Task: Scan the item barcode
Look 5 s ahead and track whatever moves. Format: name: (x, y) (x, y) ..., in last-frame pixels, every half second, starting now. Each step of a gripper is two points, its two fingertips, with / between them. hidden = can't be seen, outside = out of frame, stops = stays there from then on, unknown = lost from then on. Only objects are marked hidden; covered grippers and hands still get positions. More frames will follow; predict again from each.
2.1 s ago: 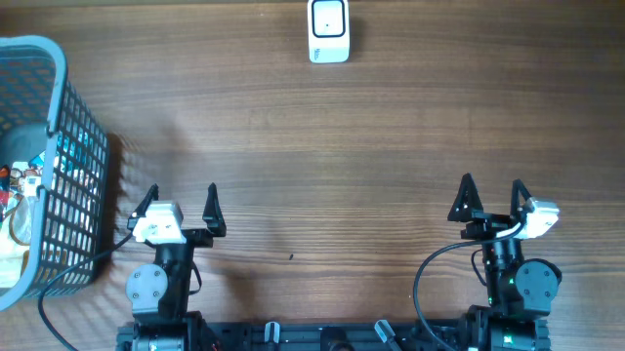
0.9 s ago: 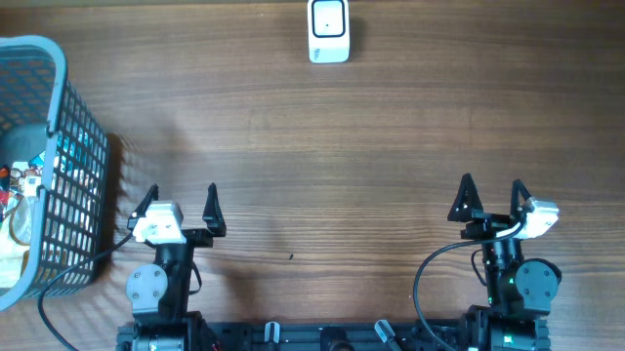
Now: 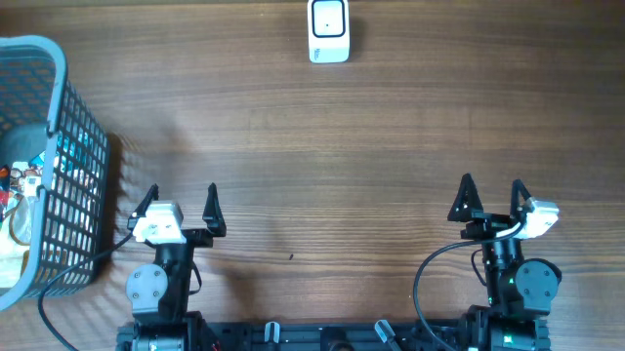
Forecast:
robot's left gripper: (159, 187)/(211, 186) (163, 181)/(216, 184) (152, 131)/(213, 142) (80, 78)/(146, 65) outside/(2, 85) outside outside/(12, 152) (0, 191)/(40, 158) (22, 199)/(55, 174) (29, 193)/(51, 176) (46, 184)/(46, 184)

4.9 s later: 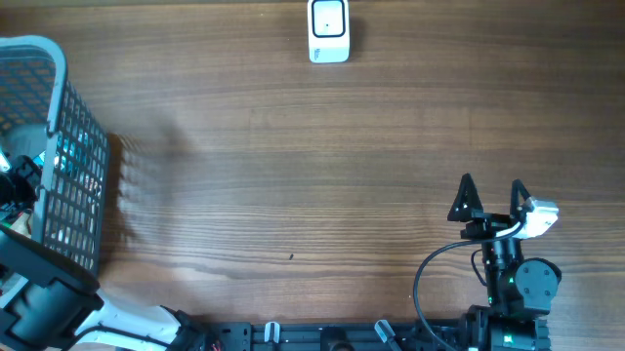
white and brown pouch: (14, 222) (14, 219) (10, 180) (36, 153) (92, 150) (167, 162) (242, 174) (256, 168) (274, 181) (240, 154) (243, 161)
robot's left gripper: (46, 184)/(46, 184) (50, 176)/(50, 176) outside outside (120, 79)/(120, 79) (258, 81)/(259, 81) (307, 151)/(307, 151) (282, 141)/(282, 141) (316, 160)/(316, 160) (270, 120)/(271, 121) (291, 140)/(329, 152)

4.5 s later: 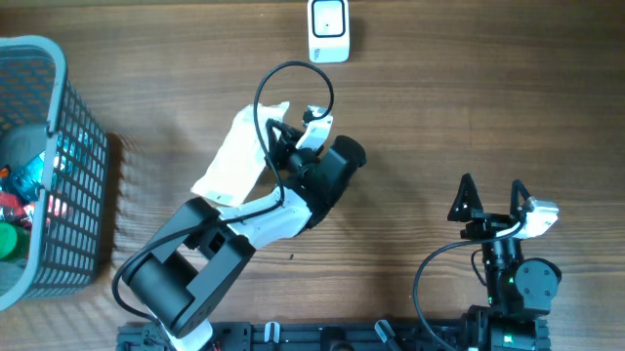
white and brown pouch: (240, 154) (243, 161) (246, 168) stops
jar with green lid: (9, 242) (9, 242) (9, 242) (9, 242) (9, 242) (9, 242) (9, 242) hidden hidden (2, 216) hidden
robot's left gripper: (270, 120)/(271, 121) (291, 140)/(329, 152) (213, 104)/(274, 106) outside/(55, 51) outside outside/(16, 200) outside/(2, 215) (3, 262)/(27, 222) (10, 258)/(27, 228) outside (14, 105)/(29, 81)

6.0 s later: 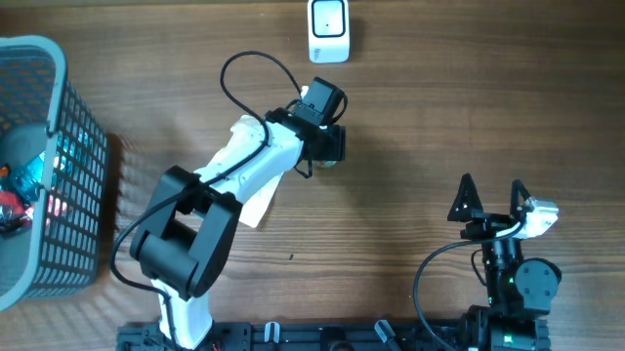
small red and white pack: (45, 210) (45, 210) (45, 210) (45, 210) (45, 210) (45, 210) hidden hidden (112, 92) hidden (333, 185)
robot's left gripper: (310, 144)/(340, 146) outside outside (26, 223)/(53, 178) (25, 219)/(60, 181) (35, 223)/(69, 186) (43, 216)/(68, 190) (14, 205)/(40, 177) outside/(13, 90) (242, 105)/(278, 102) (315, 166)/(347, 172)

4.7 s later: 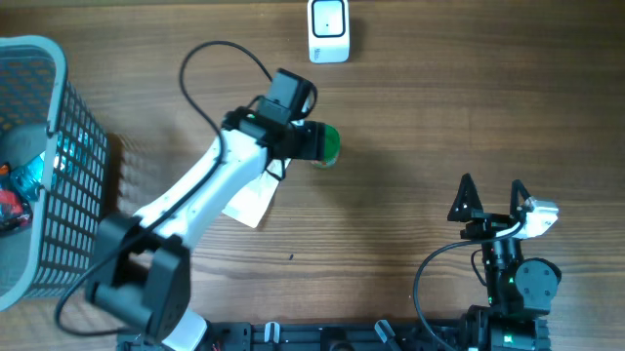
jar with green lid: (323, 146) (336, 148) stops
blue mouthwash bottle: (47, 168) (47, 168) (47, 168) (47, 168) (47, 168) (47, 168) (44, 163) (28, 139) (24, 122) (34, 118) (22, 128)
robot's left gripper: (288, 140)/(322, 143) (308, 163)/(343, 171) (6, 100)/(70, 56) outside outside/(34, 121) (24, 126)/(74, 139) (60, 139)/(88, 149) (53, 135)/(77, 142) outside/(23, 97) outside/(37, 68) outside

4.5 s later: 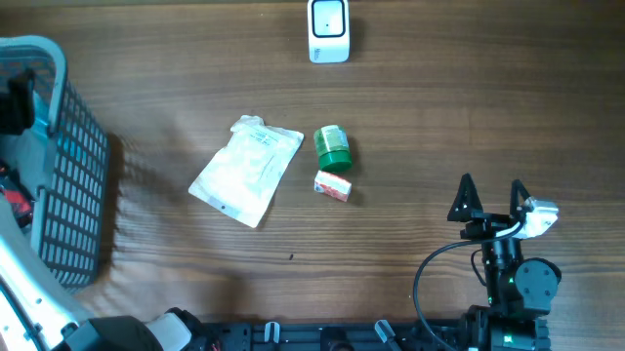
blue mouthwash bottle: (35, 117) (23, 128) (17, 133) (17, 133) (17, 133) (9, 127) (38, 92) (169, 55) (287, 88) (299, 93) (302, 96)
robot's left gripper: outside/(30, 71) outside/(5, 73) outside outside/(7, 106) outside/(6, 106) outside outside (184, 35)/(198, 29) (292, 90)/(307, 90) (301, 77)/(315, 88) (280, 78)/(322, 78)

